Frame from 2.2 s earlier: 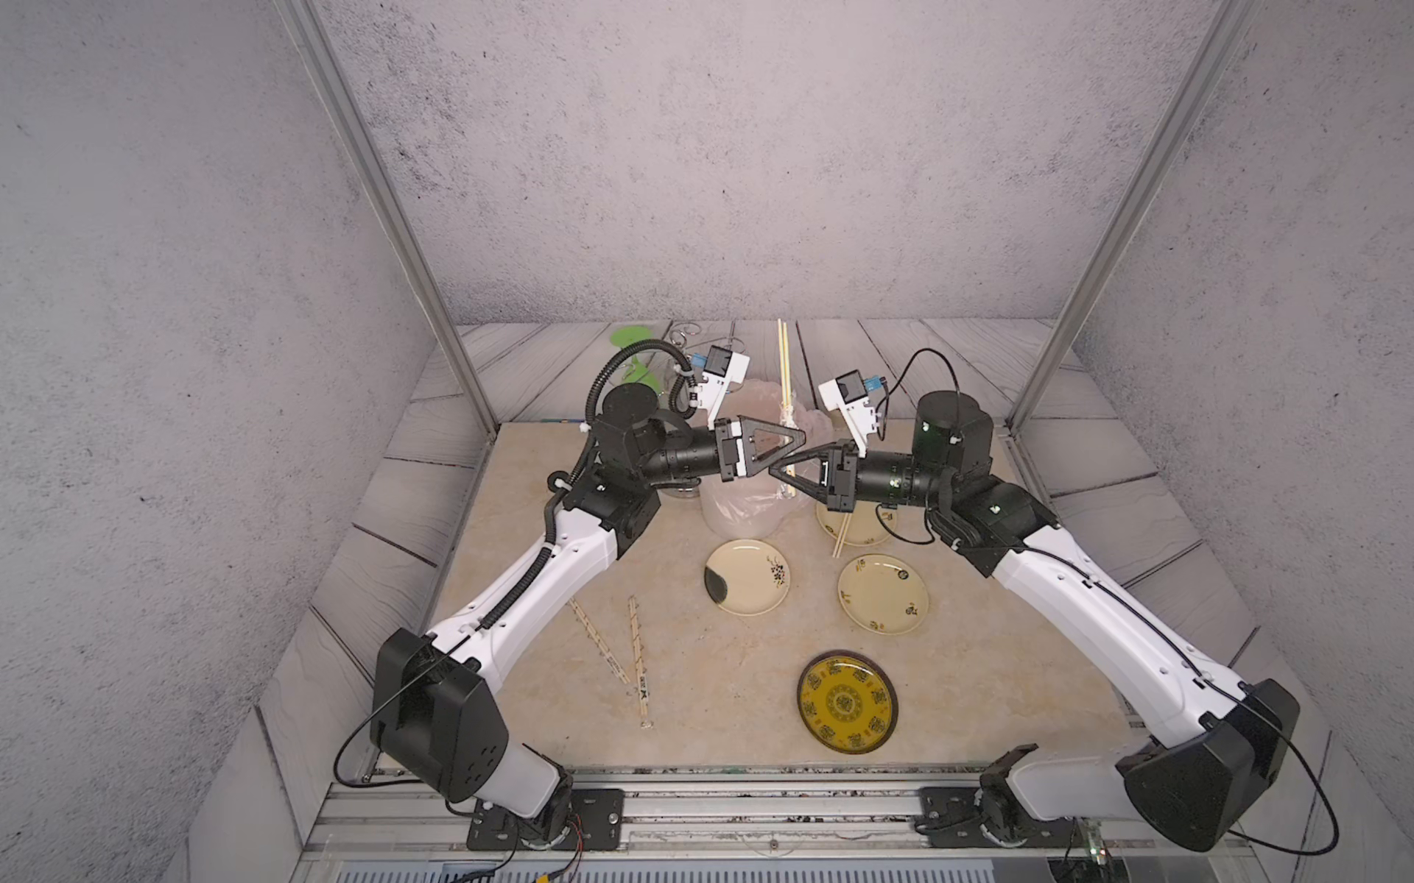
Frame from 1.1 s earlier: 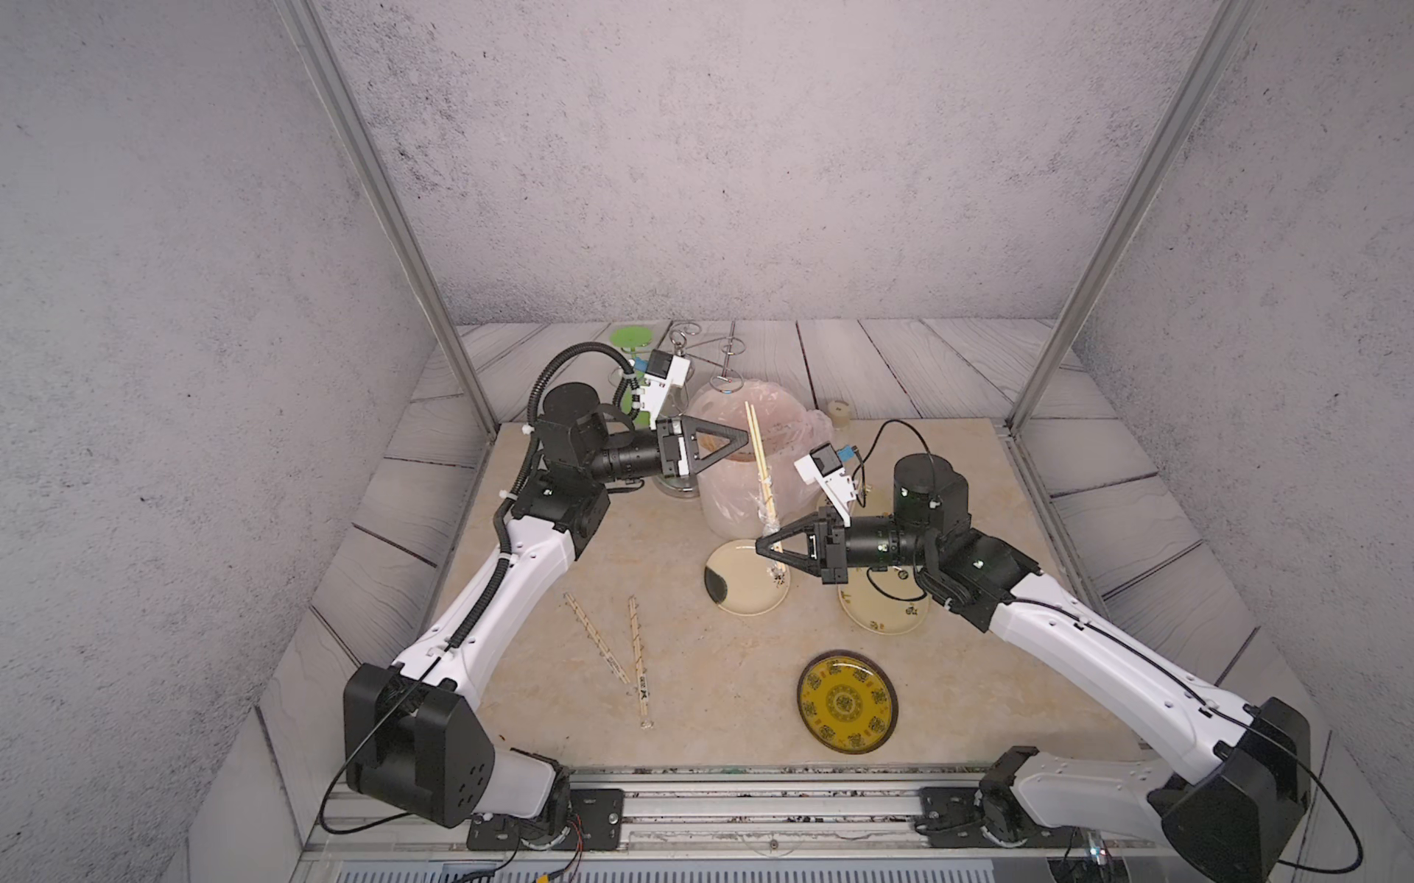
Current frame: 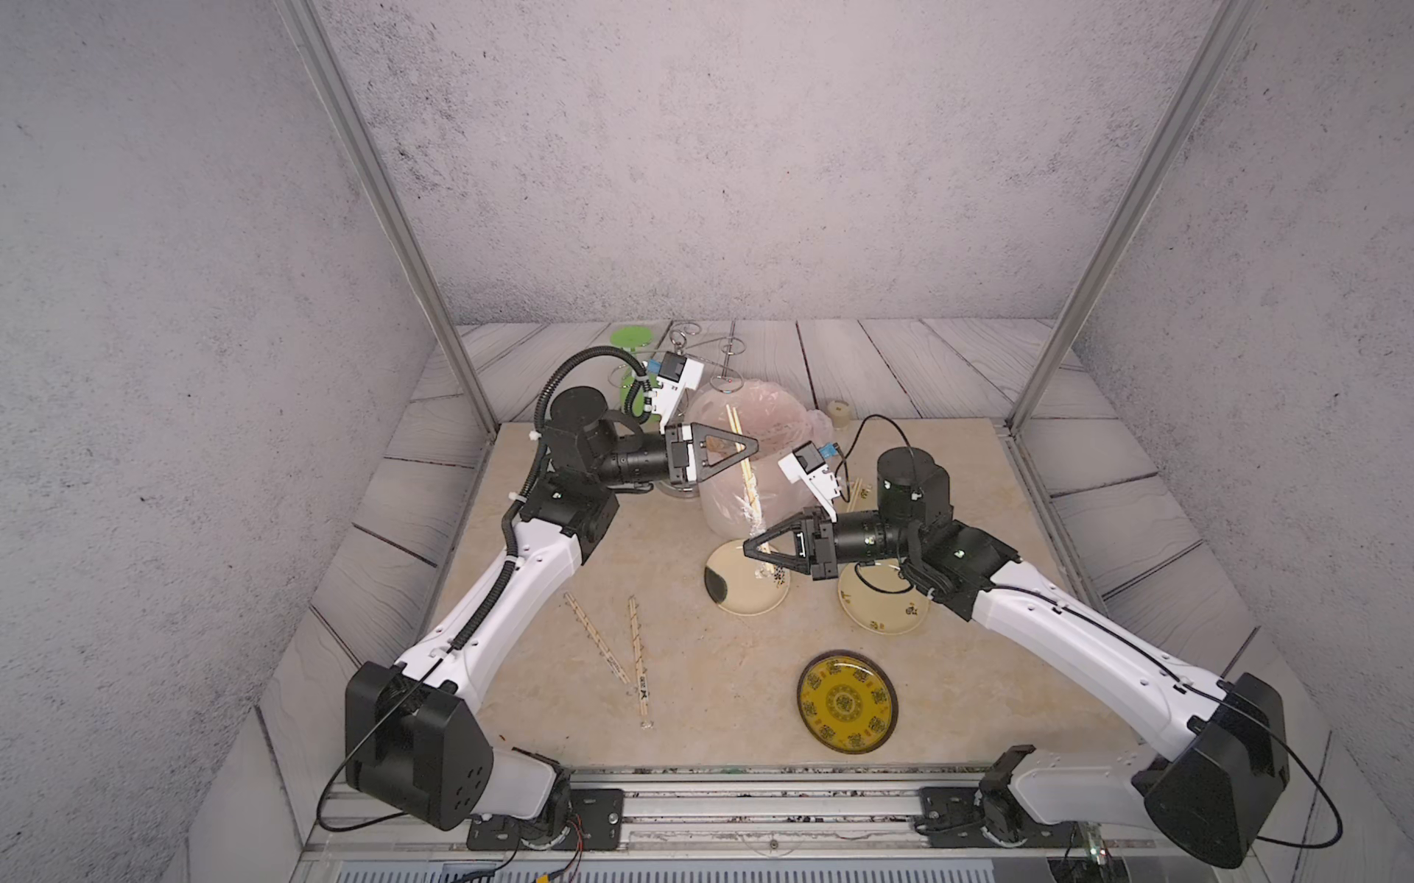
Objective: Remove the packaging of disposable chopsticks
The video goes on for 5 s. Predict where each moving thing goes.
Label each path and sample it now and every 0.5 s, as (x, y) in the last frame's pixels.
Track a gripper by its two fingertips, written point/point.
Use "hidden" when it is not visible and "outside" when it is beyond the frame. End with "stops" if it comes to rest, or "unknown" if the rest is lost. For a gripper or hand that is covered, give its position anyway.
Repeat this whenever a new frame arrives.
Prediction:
pale wooden chopstick pair: (749, 479) (724, 460) (688, 442) (621, 414) (583, 394) stops
clear plastic chopstick wrapper: (758, 521) (743, 501) (730, 488) (728, 460) (762, 421) (771, 429) (756, 430) stops
robot's left gripper: (756, 443)/(756, 443) (721, 417)/(722, 416) (700, 413)/(700, 412) (559, 367)/(560, 366) stops
robot's right gripper: (744, 551)/(744, 550) (744, 548)/(747, 542) (747, 532)/(747, 531) (769, 525)/(770, 524) (815, 457)/(816, 457) (825, 455)/(826, 454) (785, 457)/(801, 451) (796, 443)/(817, 434) (803, 460)/(829, 448) (811, 478)/(842, 462) (800, 464)/(841, 446)

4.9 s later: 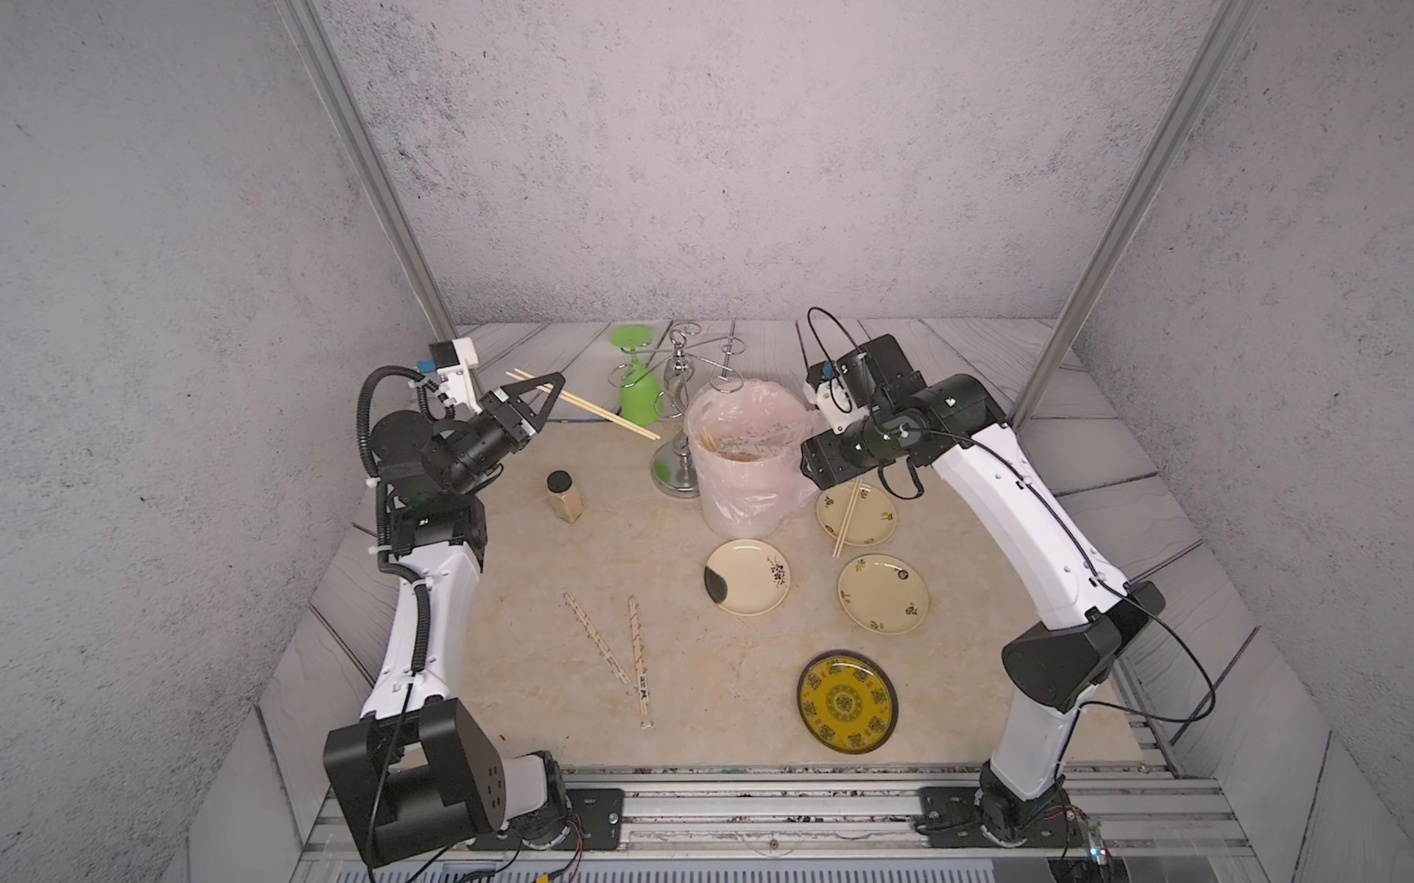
pale wooden chopstick pair: (583, 404) (583, 404) (583, 404) (632, 438) (704, 485) (747, 515) (747, 519) (748, 535) (791, 563) (852, 585) (893, 597)
robot's left gripper: (560, 377)/(560, 376) (559, 377)/(560, 377) (560, 378)/(560, 377) (613, 387)/(614, 387) (719, 448)/(720, 449) (749, 475)/(750, 476) (750, 476)/(750, 477) (750, 477)/(750, 478) (750, 460)/(756, 461) (721, 441)/(731, 445) (718, 445)/(729, 448)
robot's right gripper: (803, 470)/(845, 452) (760, 430)/(801, 416) (772, 422)/(817, 408) (769, 430)/(801, 417) (768, 509)/(780, 496) (746, 526)/(752, 516) (736, 529)/(740, 524) (733, 532)/(734, 531) (745, 573)/(746, 572) (865, 580)/(867, 581) (883, 603)/(886, 605)

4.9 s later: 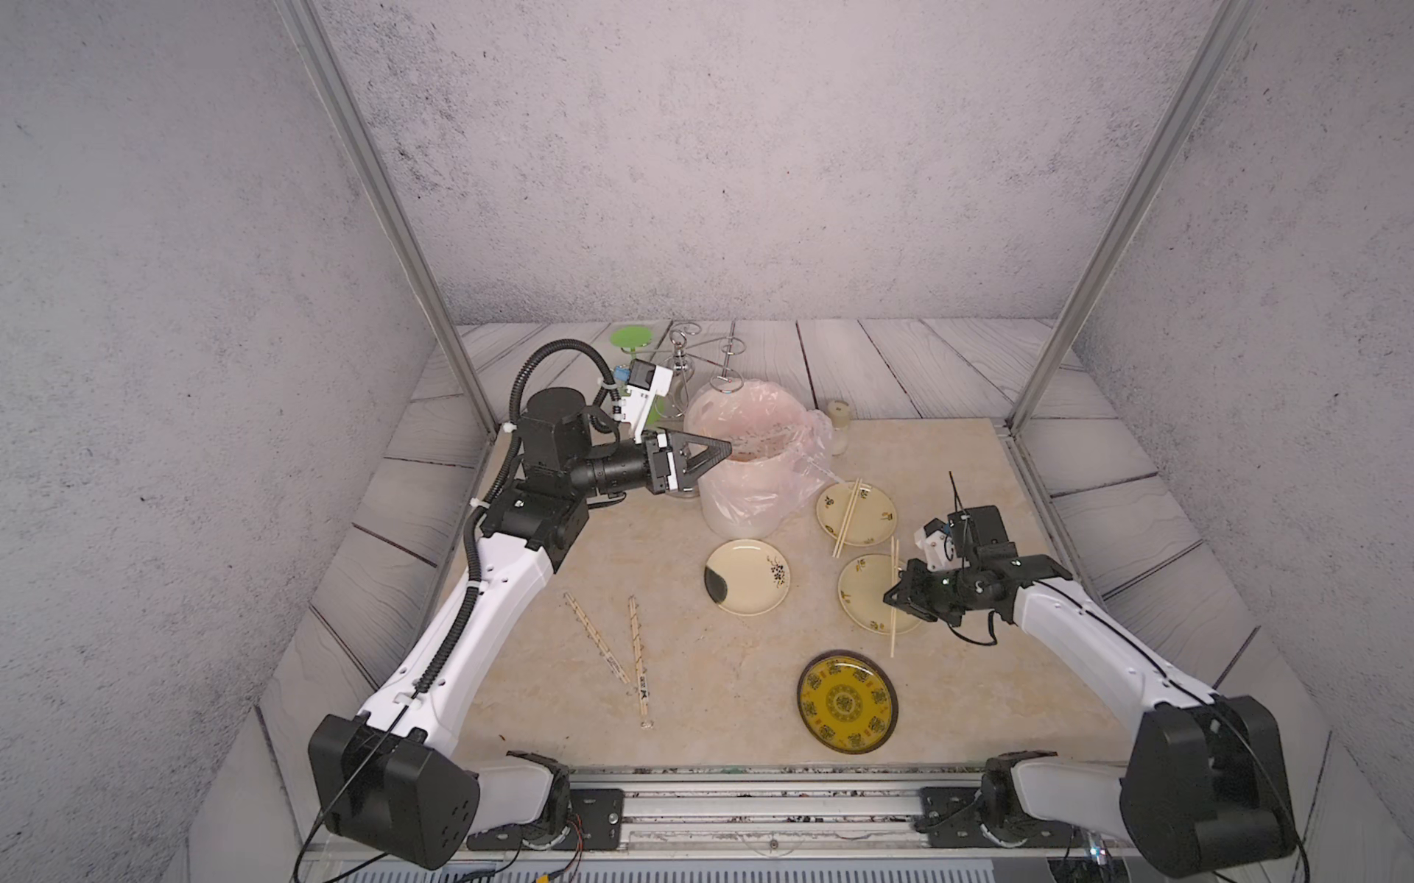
robot's left gripper: (719, 444)/(730, 447) (718, 446)/(729, 449) (717, 447)/(729, 450) (717, 447)/(729, 450) (717, 447)/(729, 450) (718, 448)/(729, 451) (718, 448)/(729, 451) (713, 451)/(726, 453) (582, 524)/(613, 522) (466, 570)/(504, 560) (437, 582)/(474, 567)
robot's right gripper: (885, 600)/(887, 601) (888, 613)/(890, 614) (885, 610)/(887, 612) (888, 602)/(890, 603) (892, 594)/(894, 596) (891, 596)/(896, 599) (890, 594)/(902, 600) (907, 579)/(925, 586) (824, 607)/(847, 602) (652, 677)/(676, 661) (636, 699)/(656, 682)

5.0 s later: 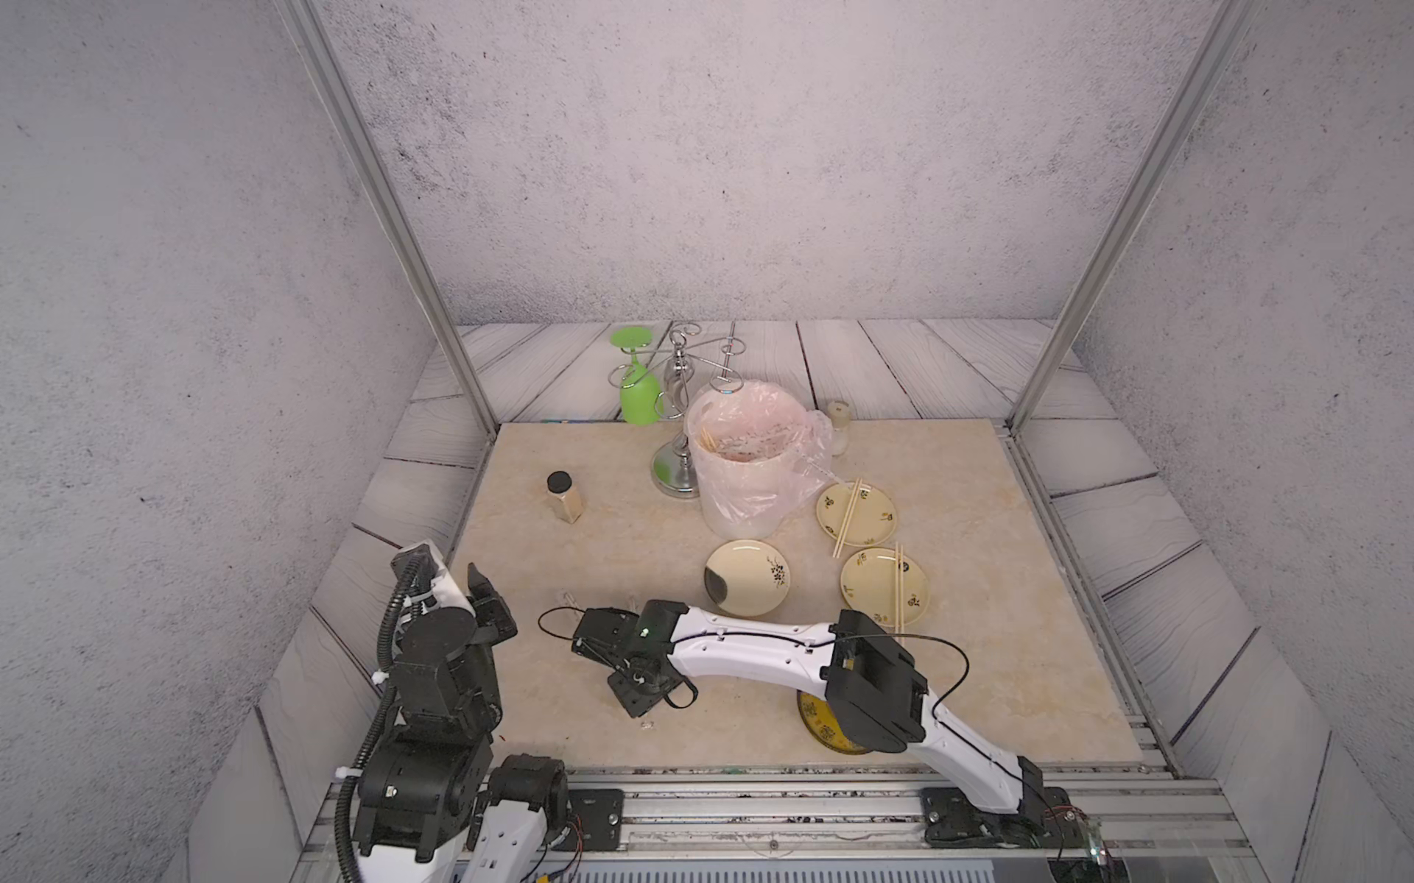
tan wooden chopstick pair: (639, 660) hidden hidden hidden (671, 624) (692, 601) (704, 592) (708, 593) stops
clear printed chopstick wrapper: (639, 660) hidden hidden hidden (671, 624) (692, 601) (704, 592) (708, 593) stops
robot's left gripper: (437, 582)/(474, 567) (443, 579)/(480, 565) (451, 575)/(488, 562) (507, 552)/(542, 546) (597, 517)/(626, 521) (652, 487)/(662, 494) (675, 509)/(680, 517) (680, 520)/(680, 521) (690, 515)/(690, 515) (690, 519)/(694, 530) (695, 522)/(697, 526)
robot's right gripper: (636, 699)/(656, 682) (661, 694)/(671, 686) (694, 679)/(696, 678) (705, 694)/(707, 693) (711, 679)/(712, 677) (732, 650)/(732, 648) (735, 647)/(736, 644) (736, 643)/(737, 641) (717, 651)/(726, 619) (721, 649)/(721, 646) (720, 649)/(721, 646)

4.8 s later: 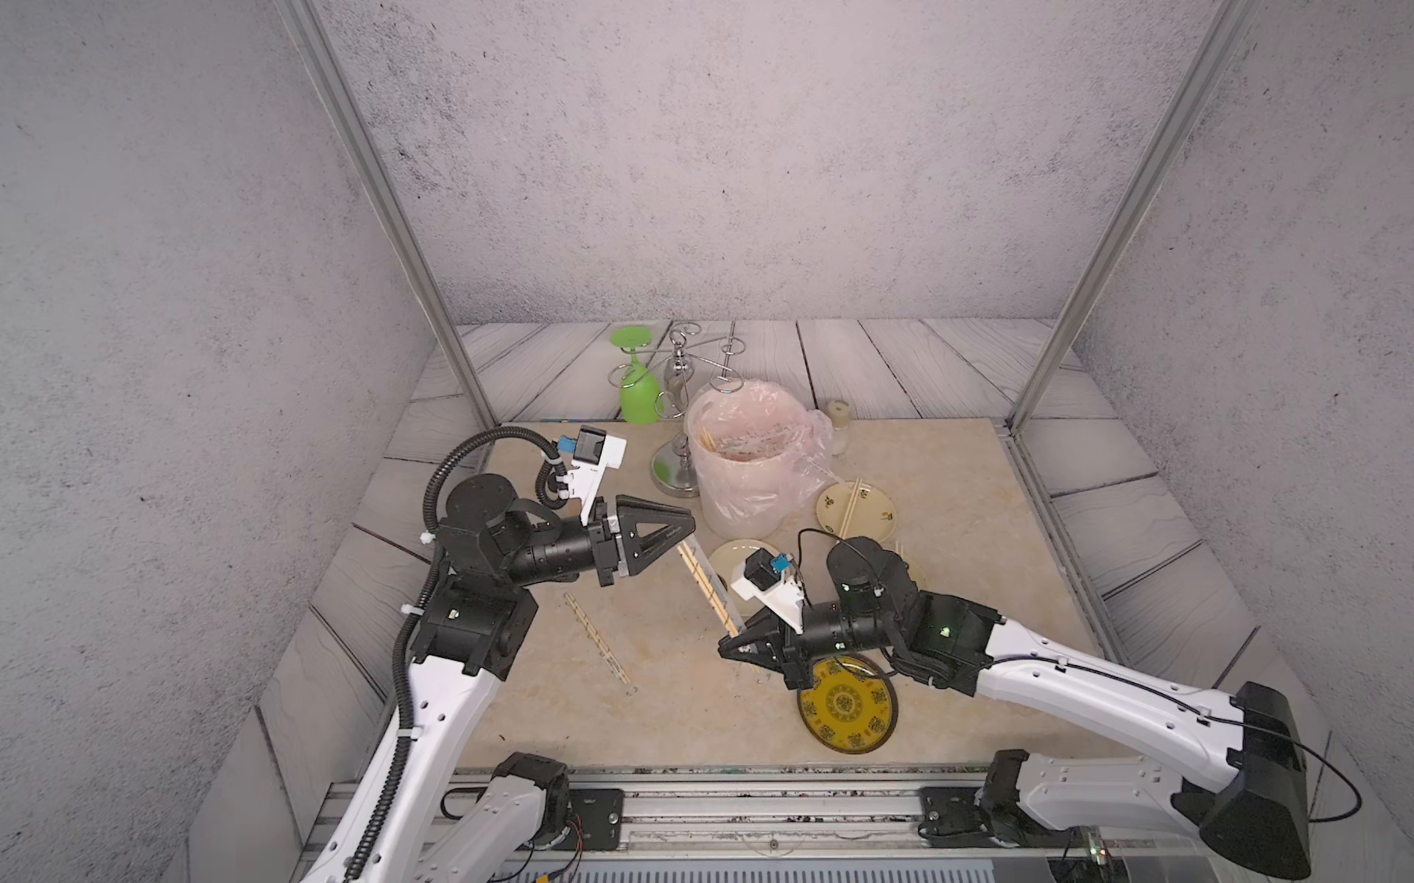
tan wooden chopstick pair: (714, 598) (714, 598) (703, 590) (696, 575) (703, 526) (730, 481) (753, 513) (755, 540) (744, 543) (730, 541) (726, 540)
clear printed chopstick wrapper: (714, 598) (714, 598) (704, 591) (698, 579) (706, 552) (733, 533) (758, 557) (763, 579) (764, 577) (760, 572) (755, 570)
robot's left gripper: (691, 516)/(694, 523) (693, 520)/(693, 521) (682, 506)/(683, 506) (654, 484)/(655, 484) (707, 513)/(708, 513) (686, 524)/(694, 529) (648, 470)/(698, 509) (757, 495)/(773, 515) (759, 500)/(761, 502) (722, 490)/(724, 492) (723, 491)/(725, 492)
robot's right gripper: (721, 650)/(721, 647) (719, 655)/(723, 636) (700, 655)/(701, 653) (683, 639)/(684, 638) (680, 538)/(681, 538) (712, 554)/(713, 553) (744, 584)/(745, 581) (744, 602)/(744, 600) (745, 612)/(749, 584) (762, 592)/(777, 542) (730, 573)/(743, 530)

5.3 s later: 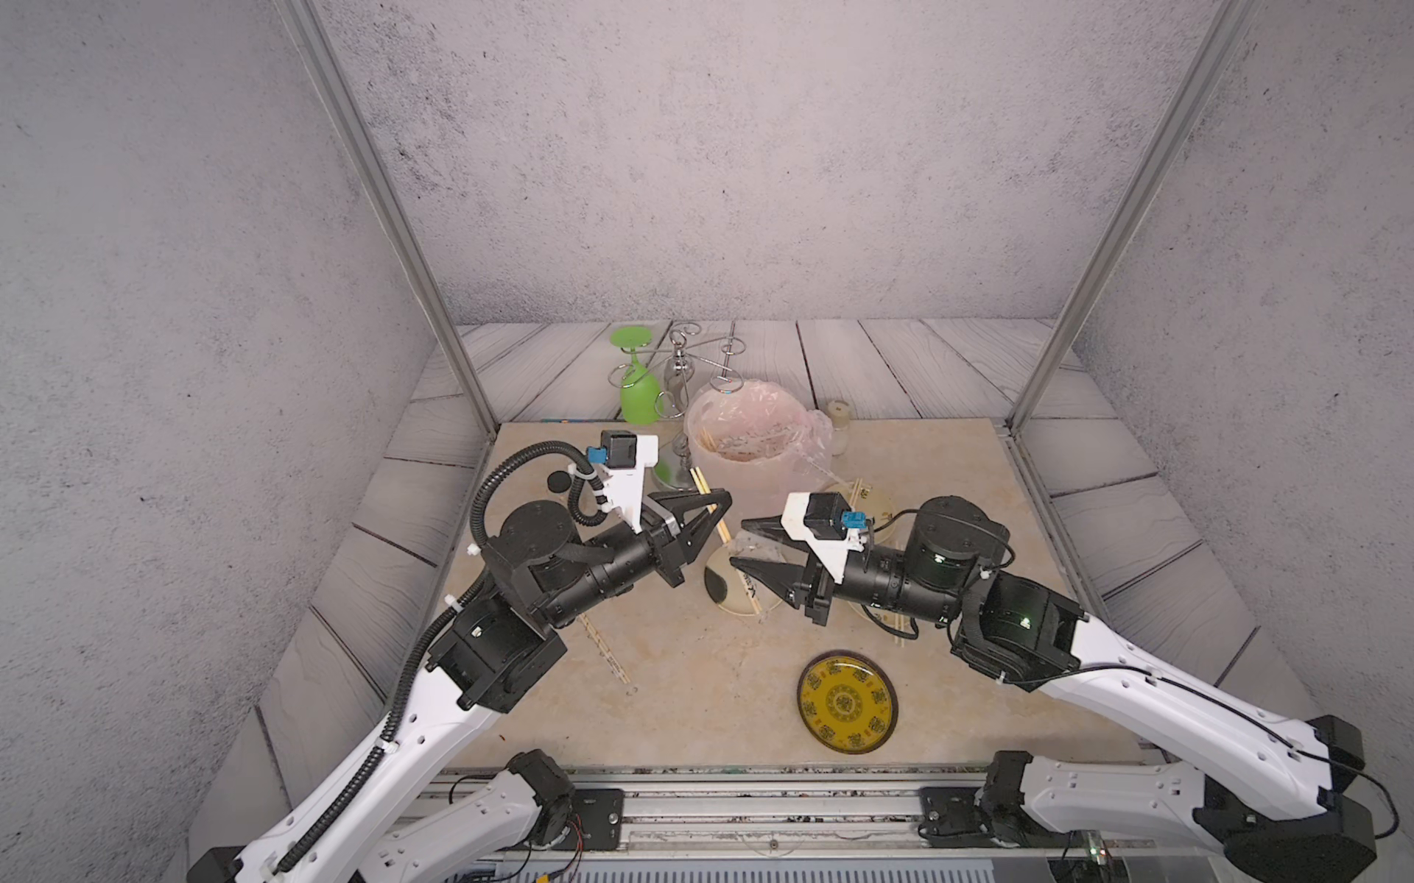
tan wooden chopstick pair: (729, 543) (709, 532) (695, 534) (654, 525) (606, 527) (590, 547) (591, 552) (594, 550) (599, 550) (606, 550) (613, 551)
clear printed chopstick wrapper: (753, 570) (736, 567) (739, 582) (734, 585) (735, 539) (749, 439) stops
robot's left gripper: (726, 495)/(728, 496) (705, 491)/(708, 493) (688, 488)/(691, 489) (649, 476)/(652, 478) (588, 489)/(590, 490) (576, 510)/(579, 511) (578, 515)/(581, 516) (582, 514)/(585, 515) (589, 513)/(592, 513) (596, 512)/(599, 513) (602, 514)/(605, 515)
robot's right gripper: (731, 560)/(742, 526) (741, 546)/(742, 544) (755, 572)/(755, 570) (773, 595)/(773, 593) (764, 489)/(765, 488) (779, 426)/(781, 425) (742, 442)/(766, 422) (730, 429)/(776, 402) (781, 388)/(832, 372) (781, 414)/(830, 399) (759, 408)/(805, 396)

